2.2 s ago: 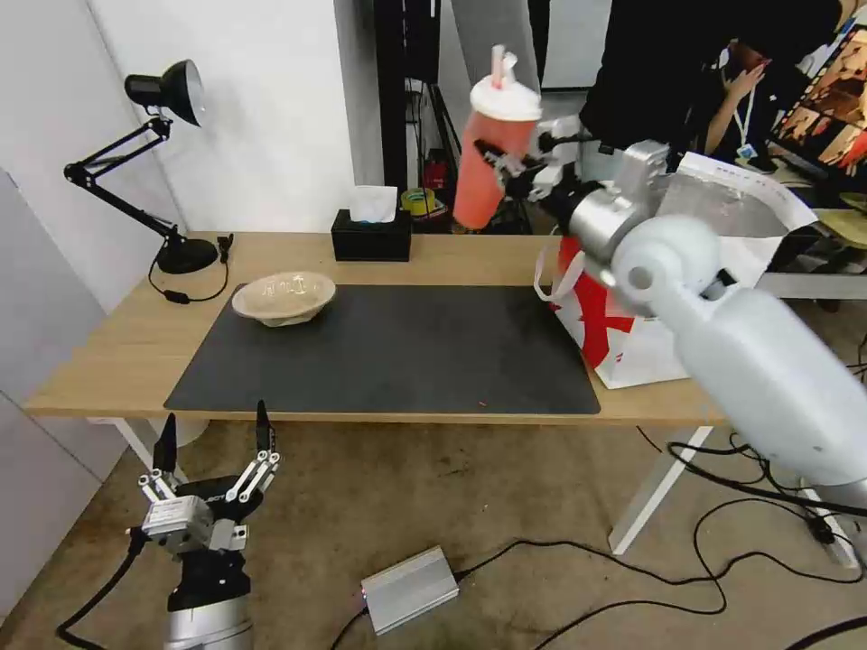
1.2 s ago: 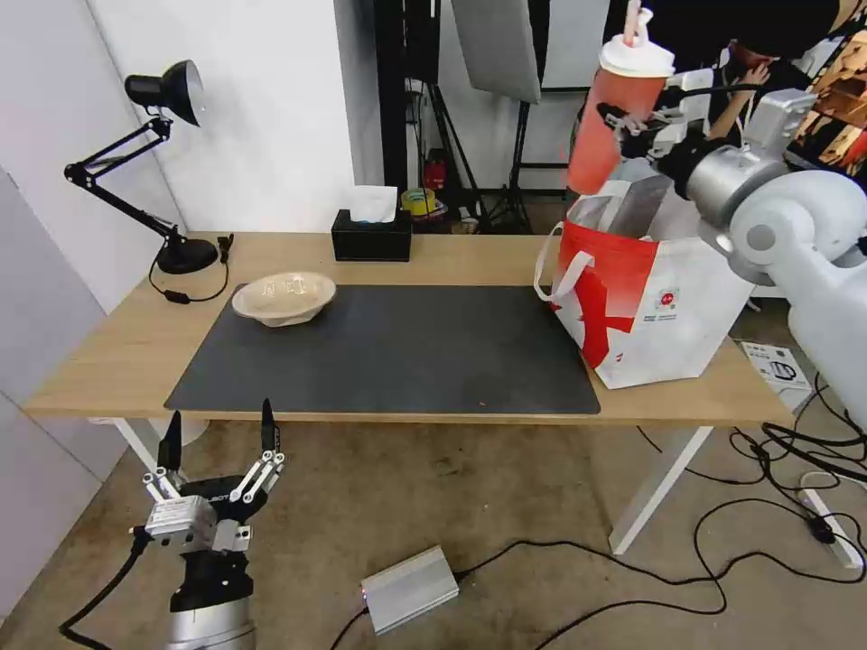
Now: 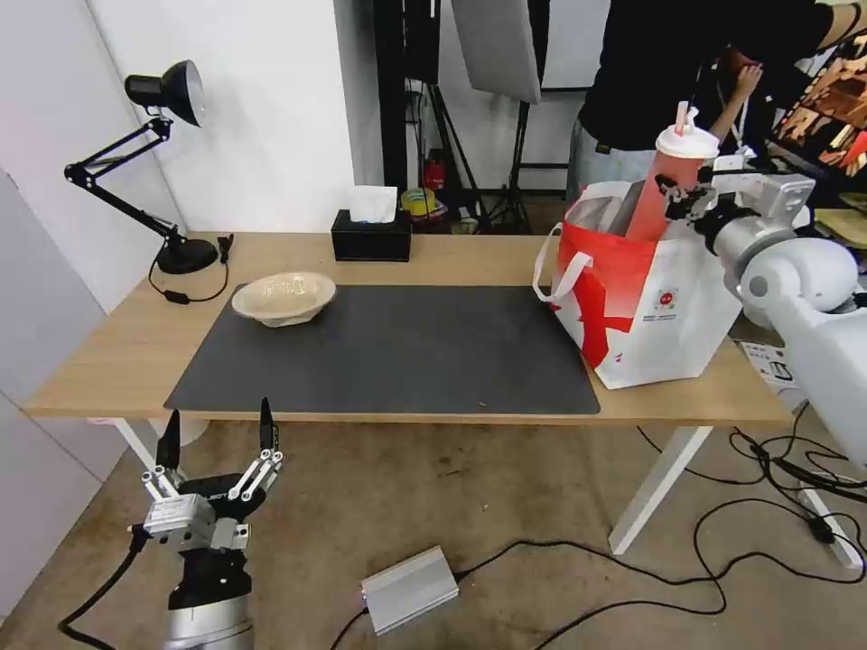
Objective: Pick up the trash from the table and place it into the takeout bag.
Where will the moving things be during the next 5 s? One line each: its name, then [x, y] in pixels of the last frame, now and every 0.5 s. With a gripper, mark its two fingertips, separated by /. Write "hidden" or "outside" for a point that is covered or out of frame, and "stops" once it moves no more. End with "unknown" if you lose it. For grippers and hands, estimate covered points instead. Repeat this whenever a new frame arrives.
red cup with white lid and straw: [667, 192] [659, 209] [661, 213] [665, 215] [663, 221] [659, 225] [637, 227] hidden hidden hidden hidden
robot's left gripper: [174, 418]/[266, 403] [171, 419]/[263, 404] [173, 419]/[265, 403] [173, 419]/[265, 403] [170, 418]/[262, 402] [165, 419]/[258, 400] stops
robot's right gripper: [660, 179]/[659, 179] [647, 206]/[646, 207] [657, 206]/[655, 207] [654, 197]/[653, 198] [652, 217]/[650, 217] [670, 216]/[649, 226] [693, 205]/[640, 232] [698, 201]/[641, 230] [703, 196]/[645, 225] [713, 173]/[646, 193] [731, 139]/[654, 142]

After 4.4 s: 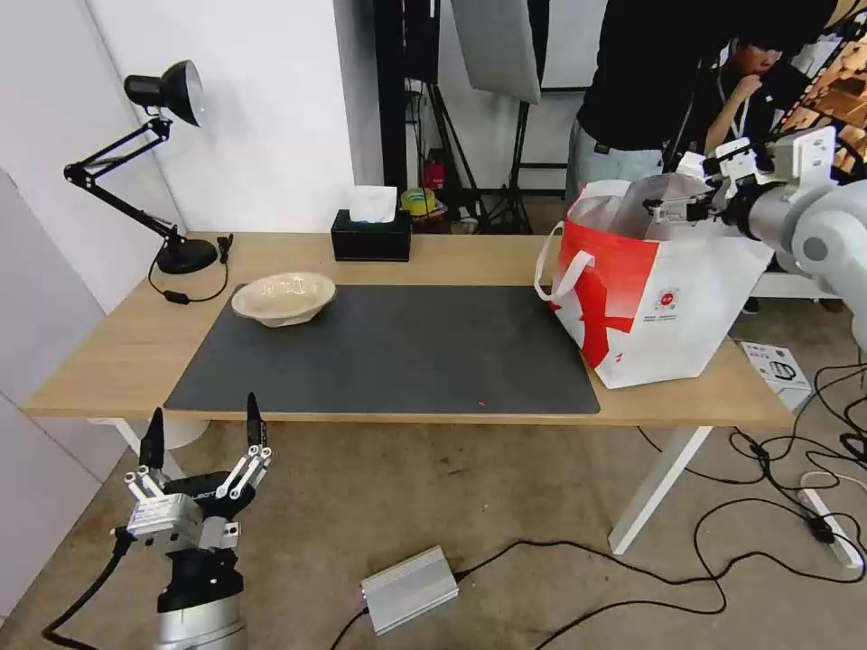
robot's left gripper: [157, 416]/[253, 399] [158, 416]/[254, 398] [162, 418]/[258, 403] [163, 423]/[258, 406] [163, 425]/[258, 407] [164, 427]/[259, 409] [164, 427]/[259, 408] [160, 427]/[256, 408] [157, 424]/[253, 405] [109, 403]/[194, 372] [129, 379]/[176, 331]
robot's right gripper: [710, 180]/[646, 201] [733, 133]/[656, 141] [707, 169]/[632, 164] [661, 249]/[590, 243] [636, 324]/[566, 320] [632, 368]/[559, 367] [628, 397]/[553, 399] stops

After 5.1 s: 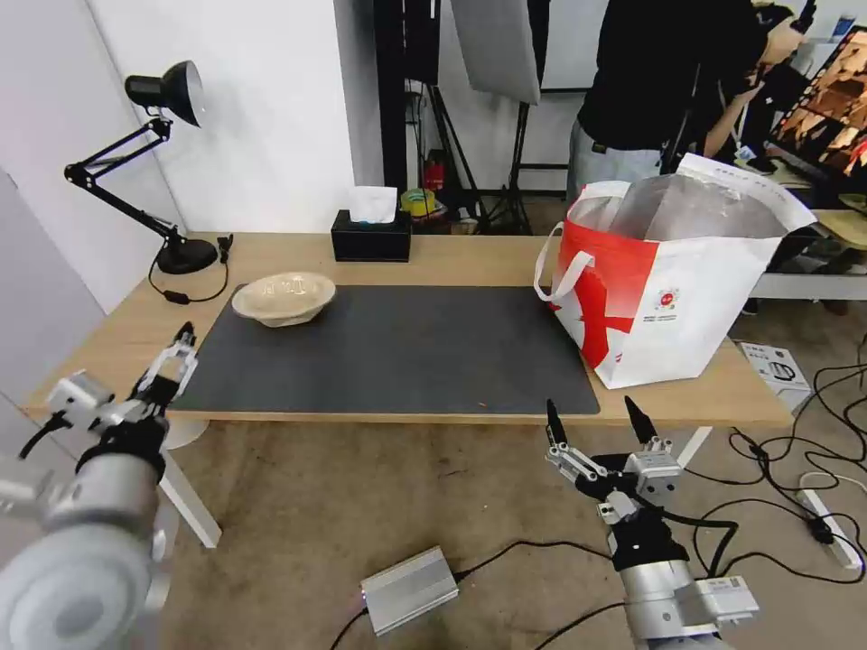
robot's left gripper: [141, 376]/[183, 326] [216, 339]/[242, 286] [238, 337]/[266, 286] [261, 334]/[289, 286] [271, 325]/[298, 278] [271, 311]/[297, 264] [267, 316]/[292, 270] [256, 327]/[282, 284] [262, 325]/[287, 282] [266, 322]/[290, 280] [259, 320]/[282, 281]

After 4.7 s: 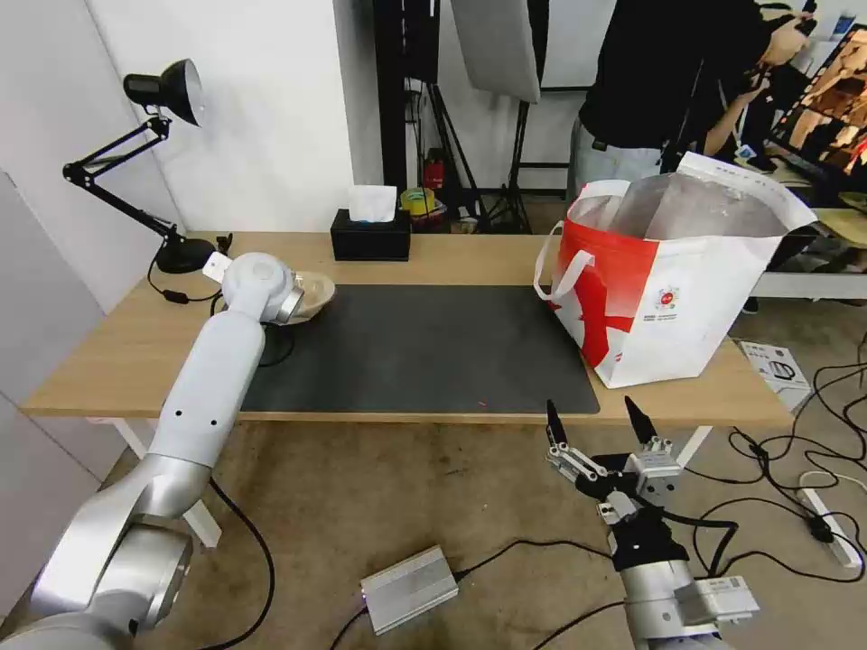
beige oval bowl: [284, 298] [286, 295] [288, 292] [293, 288] [306, 261] [330, 219] [379, 176] [429, 142] [485, 104] [535, 102] [575, 125]
robot's left gripper: [262, 322]/[286, 280] [258, 316]/[274, 287] [262, 305]/[265, 300] [264, 305]/[264, 305] [272, 273]/[272, 272] [289, 233]/[289, 232] [334, 185]/[334, 184] [388, 153]/[388, 153] [438, 111]/[438, 111] [496, 95]/[496, 94] [540, 129]/[540, 129]

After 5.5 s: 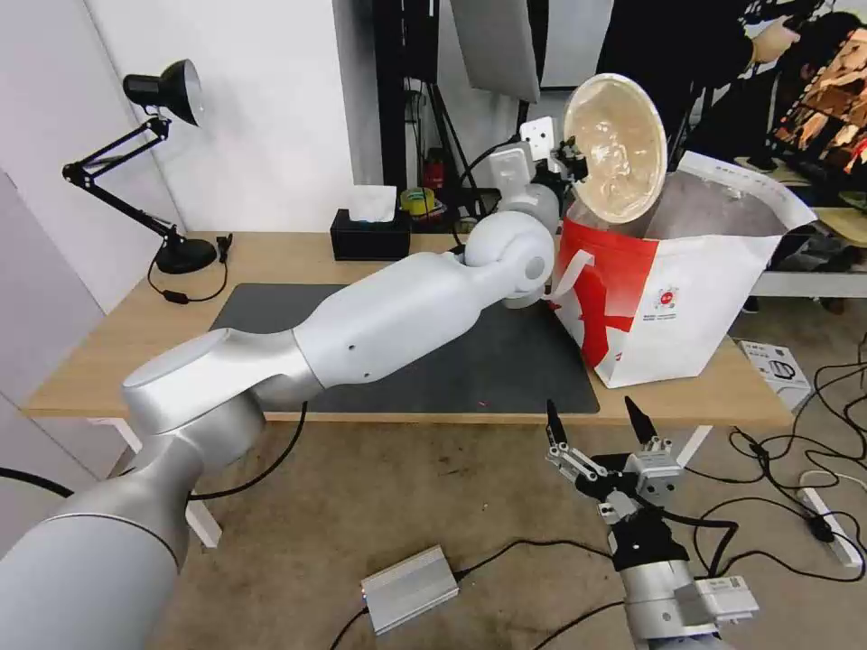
beige oval bowl: [615, 149] [629, 166] [641, 179] hidden hidden hidden hidden hidden hidden hidden hidden
robot's left gripper: [572, 139]/[572, 139] [599, 143]/[599, 143] [610, 166]/[611, 166] [609, 170]/[610, 171] [600, 157]/[634, 169] [591, 138]/[659, 158] [511, 110]/[582, 126] [440, 137]/[512, 143] [354, 169]/[428, 172] [284, 219]/[360, 218] [164, 281]/[257, 276]

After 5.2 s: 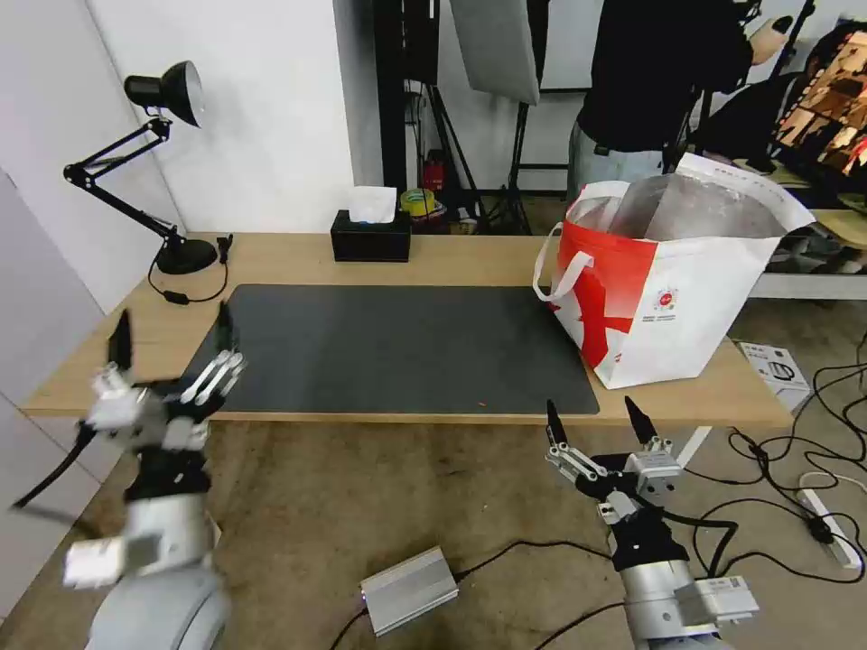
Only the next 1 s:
robot's left gripper: [122, 318]/[222, 307] [117, 399]/[220, 383] [214, 444]/[301, 434]

